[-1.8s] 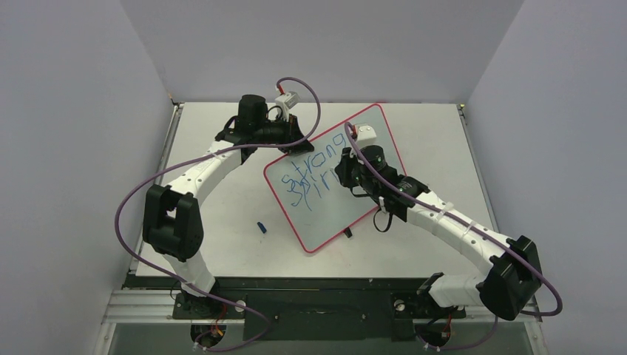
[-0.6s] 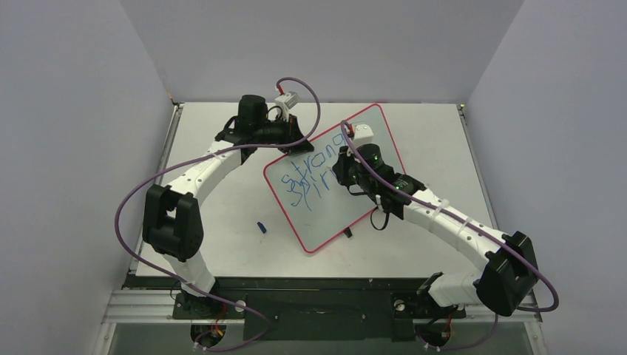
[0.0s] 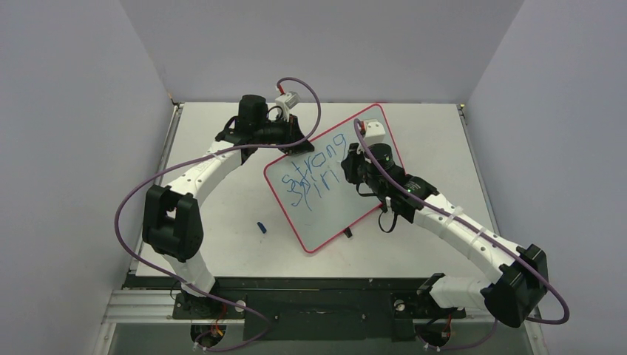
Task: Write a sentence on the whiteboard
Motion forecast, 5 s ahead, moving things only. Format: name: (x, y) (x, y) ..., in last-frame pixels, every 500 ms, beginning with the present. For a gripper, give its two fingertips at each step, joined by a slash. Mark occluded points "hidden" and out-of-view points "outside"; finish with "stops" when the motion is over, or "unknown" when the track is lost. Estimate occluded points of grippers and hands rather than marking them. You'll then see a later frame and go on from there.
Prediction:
blue marker pen: (345, 165) (343, 167) (342, 170) (344, 167) (347, 165) (345, 163) (343, 161) (344, 164) (348, 174) (353, 178) (352, 170)
robot's right gripper: (343, 163)/(346, 163) (341, 165)/(345, 165) (340, 168)/(343, 167) (344, 166)/(347, 165) (346, 165)/(349, 164) (345, 163)/(348, 163) (342, 159)/(345, 159) (341, 161)/(345, 161) (346, 174)/(349, 173) (351, 180)/(355, 179) (350, 169)/(353, 168)

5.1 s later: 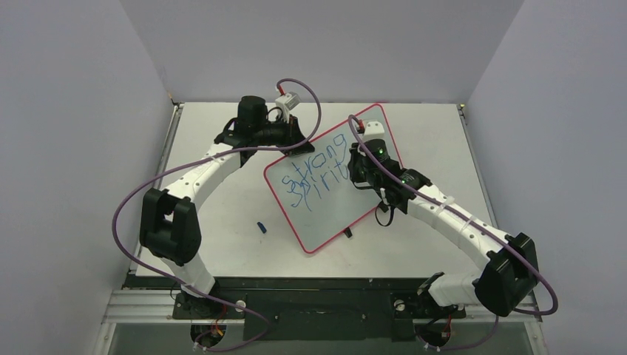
blue marker pen: (351, 167) (356, 172) (360, 184) (346, 203) (325, 222) (315, 229) (313, 229) (315, 230) (319, 231) (316, 223) (319, 225)
robot's right gripper: (350, 165)/(353, 165) (361, 160)/(364, 160) (368, 177)/(371, 177) (344, 201)/(347, 199) (319, 223)/(322, 221) (310, 230)/(313, 227) (308, 229)/(311, 226) (318, 234)/(320, 232) (318, 230)/(321, 228) (314, 219)/(317, 217) (321, 225)/(324, 223)

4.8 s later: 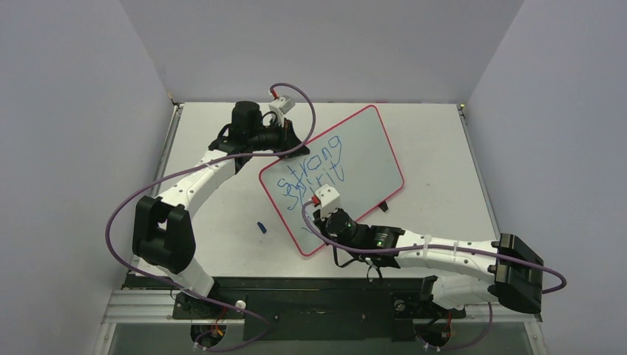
blue marker pen: (317, 224) (323, 227) (319, 218) (317, 213) (326, 211) (327, 212) (330, 215) (339, 226) (336, 219) (330, 211) (327, 209)
robot's right gripper: (317, 222)/(320, 219) (324, 226)/(326, 224) (319, 218)/(322, 216) (320, 211)/(323, 209) (327, 211)/(330, 209) (327, 210)/(330, 208) (328, 213)/(331, 212) (337, 228)/(340, 227) (335, 215)/(338, 214) (328, 210)/(331, 208) (324, 208)/(327, 206)

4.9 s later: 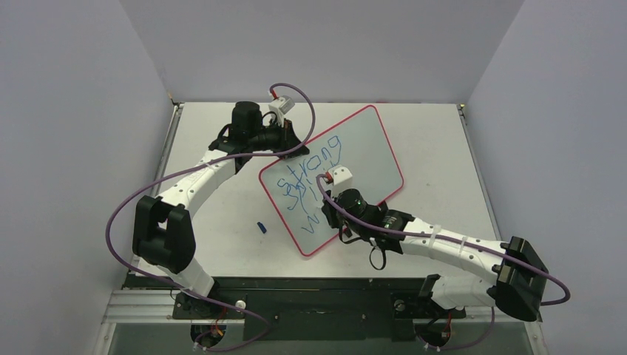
blue marker pen: (326, 210) (329, 206) (334, 203) (337, 207) (336, 209) (341, 204) (342, 199) (341, 195) (335, 195) stops
robot's right gripper: (324, 208)/(327, 206) (327, 203)/(330, 202) (332, 200)/(335, 199) (335, 206)/(338, 205) (333, 207)/(336, 206) (340, 201)/(343, 200) (346, 203)/(349, 202) (339, 194)/(342, 193) (333, 195)/(336, 193) stops

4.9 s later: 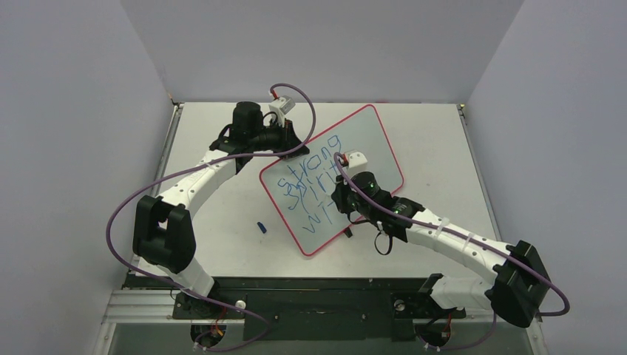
blue marker pen: (335, 197) (339, 206) (342, 213) (345, 207) (345, 200) (345, 195) (348, 195) (352, 204) (351, 201) (351, 189) (355, 193)
robot's right gripper: (332, 196)/(335, 195) (335, 206)/(338, 205) (340, 213)/(343, 212) (343, 207)/(346, 206) (344, 199)/(348, 198) (345, 188)/(348, 187) (347, 195)/(350, 194) (350, 205)/(353, 204) (349, 202)/(352, 201) (349, 188)/(352, 188) (353, 193)/(356, 192)

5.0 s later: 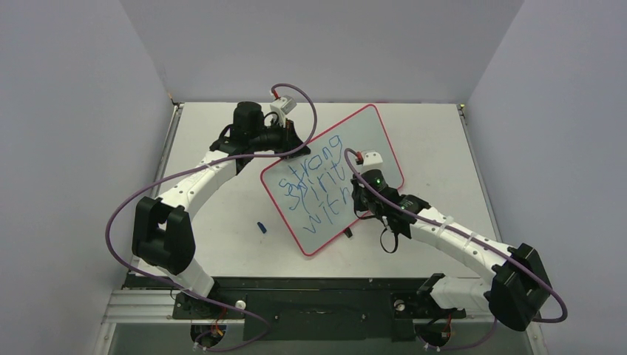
blue marker pen: (356, 193) (358, 197) (362, 198) (364, 187) (362, 184) (363, 187) (365, 192) (367, 192) (362, 179) (360, 178) (366, 178)
robot's right gripper: (354, 194)/(357, 194) (356, 199)/(359, 198) (360, 198)/(363, 198) (363, 183)/(367, 183) (360, 184)/(363, 183) (359, 183)/(362, 183) (363, 192)/(366, 192) (365, 194)/(369, 193) (358, 176)/(361, 176) (356, 178)/(359, 178) (363, 179)/(366, 179)

